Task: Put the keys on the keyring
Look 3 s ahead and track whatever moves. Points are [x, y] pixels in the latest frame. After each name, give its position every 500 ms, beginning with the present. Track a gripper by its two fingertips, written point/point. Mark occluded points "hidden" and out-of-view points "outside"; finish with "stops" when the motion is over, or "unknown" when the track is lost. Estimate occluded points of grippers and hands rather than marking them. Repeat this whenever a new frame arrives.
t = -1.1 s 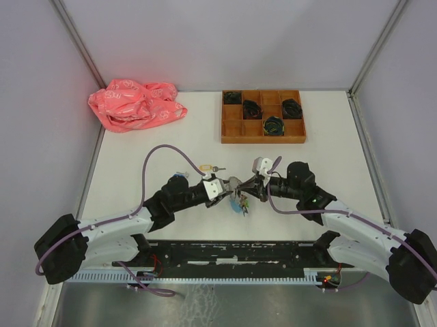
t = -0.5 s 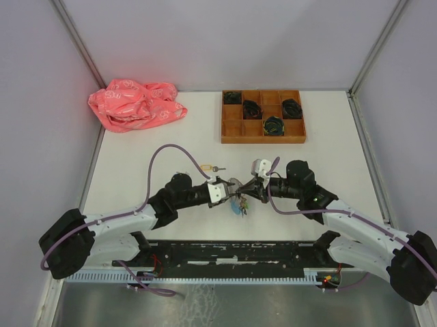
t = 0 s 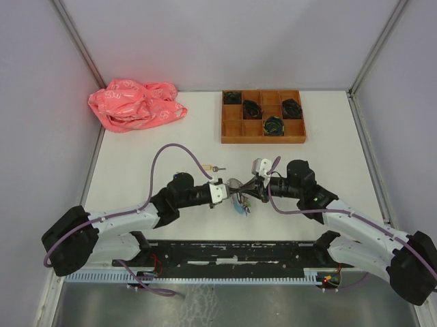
large keyring with blue handle and tagged keys: [238, 196] [240, 194] [241, 183] [245, 175] [254, 174] stops
robot's left gripper: [238, 191]/[238, 191] [240, 187]/[240, 187] [240, 183]/[240, 183] [225, 178]/[233, 188] [181, 167]/[200, 168] [150, 161]/[171, 158] [129, 163]/[152, 160]
robot's right gripper: [238, 189]/[238, 189] [240, 181]/[240, 181] [244, 175]/[244, 175] [262, 168]/[262, 168] [279, 173]/[288, 174] [292, 163]/[316, 165] [308, 165]/[334, 165]

